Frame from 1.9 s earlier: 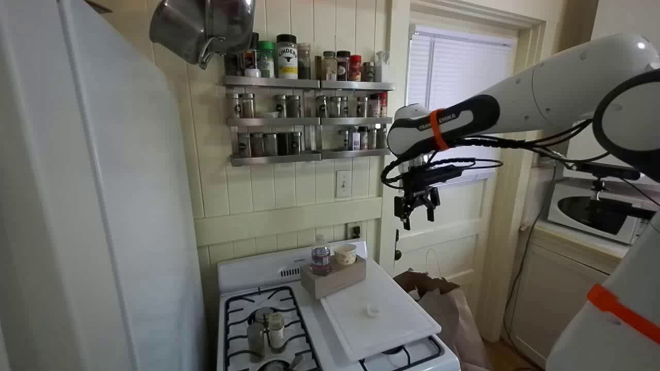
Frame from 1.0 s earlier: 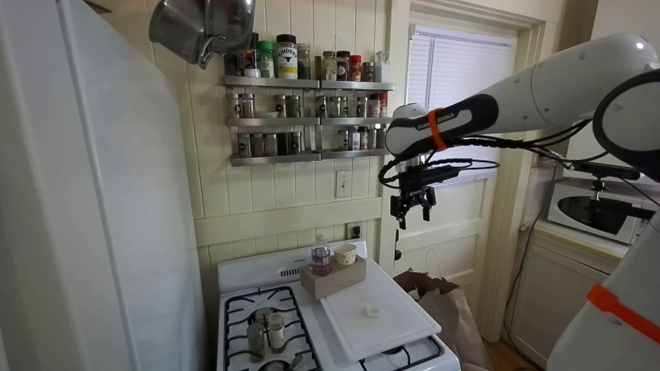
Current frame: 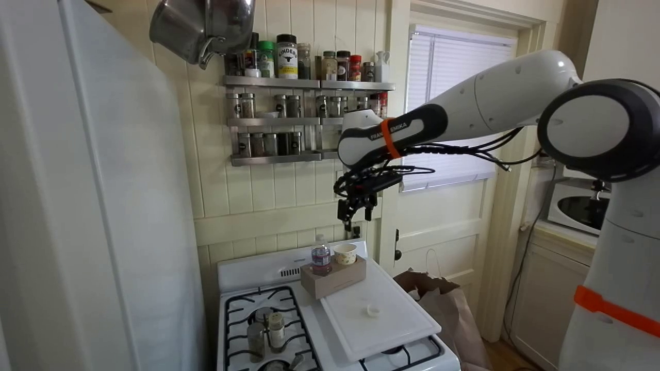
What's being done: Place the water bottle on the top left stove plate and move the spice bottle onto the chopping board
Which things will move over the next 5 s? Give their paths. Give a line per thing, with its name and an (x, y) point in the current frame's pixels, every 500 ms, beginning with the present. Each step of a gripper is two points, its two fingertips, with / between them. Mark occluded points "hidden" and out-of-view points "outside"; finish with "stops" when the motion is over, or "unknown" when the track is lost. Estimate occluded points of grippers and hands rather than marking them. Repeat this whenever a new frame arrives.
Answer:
clear plastic water bottle: (321, 262) (321, 262) (321, 262) (321, 262) (321, 262) (321, 262) (324, 260) (330, 254) (329, 245) (305, 240) (282, 259)
gripper: (368, 220)/(350, 231) (360, 224)/(341, 231) (335, 229)/(317, 237) (326, 232)/(307, 240) (324, 234)/(307, 241) (322, 237)/(311, 242) (324, 239)/(318, 242) (332, 228)/(326, 231) (332, 219)/(326, 221) (307, 211)/(301, 214) (283, 232)/(277, 236)

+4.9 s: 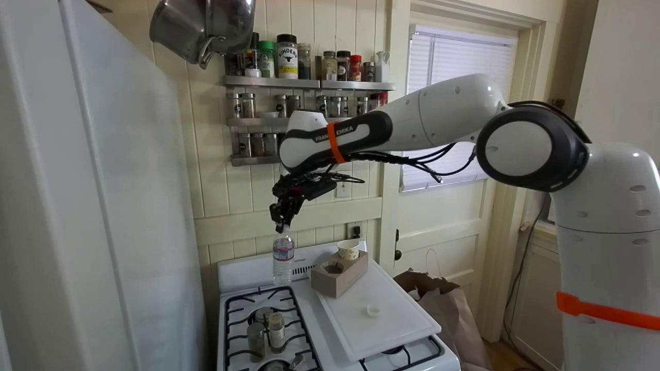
clear plastic water bottle: (284, 257) (277, 265) (269, 273) (262, 278) (258, 280) (260, 280) (262, 282) stops
gripper: (287, 228)/(281, 231) (280, 236)/(274, 240) (272, 247)/(266, 251) (262, 251)/(256, 255) (261, 253)/(255, 257) (264, 254)/(258, 259) (267, 257)/(261, 262) (270, 260)/(263, 264) (272, 264)/(265, 268) (274, 255)/(257, 266) (294, 233)/(274, 241)

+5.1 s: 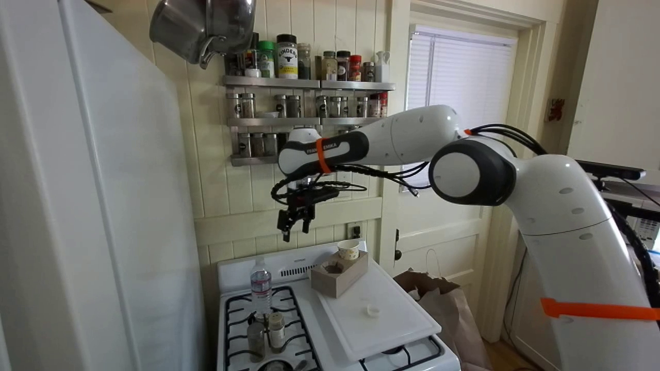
brown cardboard cup holder: (339, 274) (339, 274) (339, 274) (339, 274) (338, 275) (331, 277) (337, 274) (362, 268) (377, 263) (370, 265) (364, 274)
patterned paper cup: (349, 250) (349, 250) (349, 250) (349, 250) (347, 251) (340, 252) (344, 249) (365, 243) hidden hidden (354, 248)
gripper: (305, 233)/(287, 241) (326, 239)/(312, 247) (338, 251)/(325, 263) (340, 264)/(327, 277) (331, 267)/(318, 281) (319, 280)/(311, 290) (325, 284)/(324, 286) (362, 281)/(362, 282) (388, 271)/(389, 272) (381, 273)/(382, 274) (379, 284)/(381, 285)

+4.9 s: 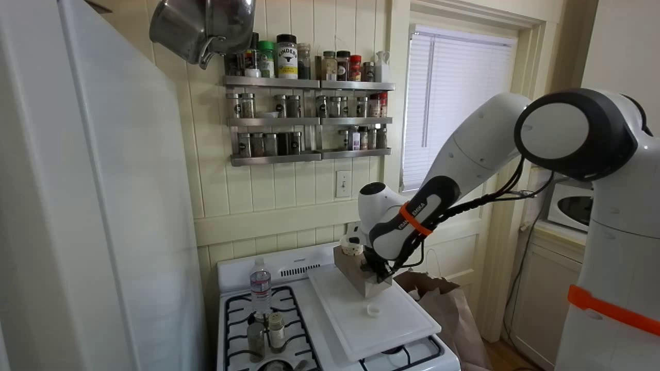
brown cardboard cup holder: (362, 271) (369, 281) stops
patterned paper cup: (352, 245) (360, 255) stops
gripper: (379, 280)/(380, 282) (385, 289)/(388, 292) (382, 265)/(394, 281) (362, 248)/(374, 271) (325, 262)/(342, 283) (326, 266)/(342, 287) (292, 297)/(304, 321) (268, 306)/(278, 330) (268, 318)/(275, 334) (270, 322)/(274, 334) (268, 305)/(273, 318)

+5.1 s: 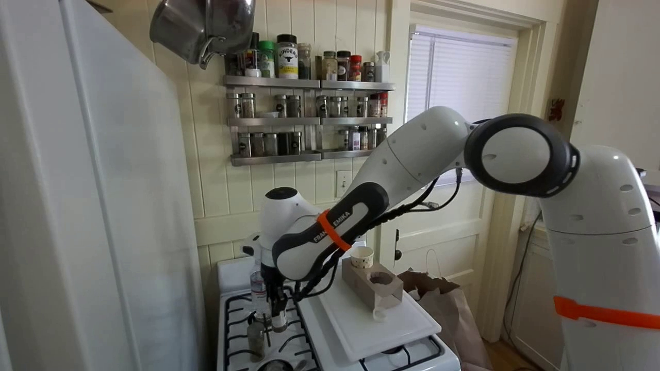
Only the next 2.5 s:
spice bottle with white label: (278, 315) (316, 291) (344, 281) (350, 293) (355, 302) (358, 308)
gripper: (270, 302)/(275, 315) (312, 276)/(313, 290) (342, 268)/(340, 280) (350, 279)/(347, 292) (353, 287)/(350, 299) (357, 290)/(353, 306)

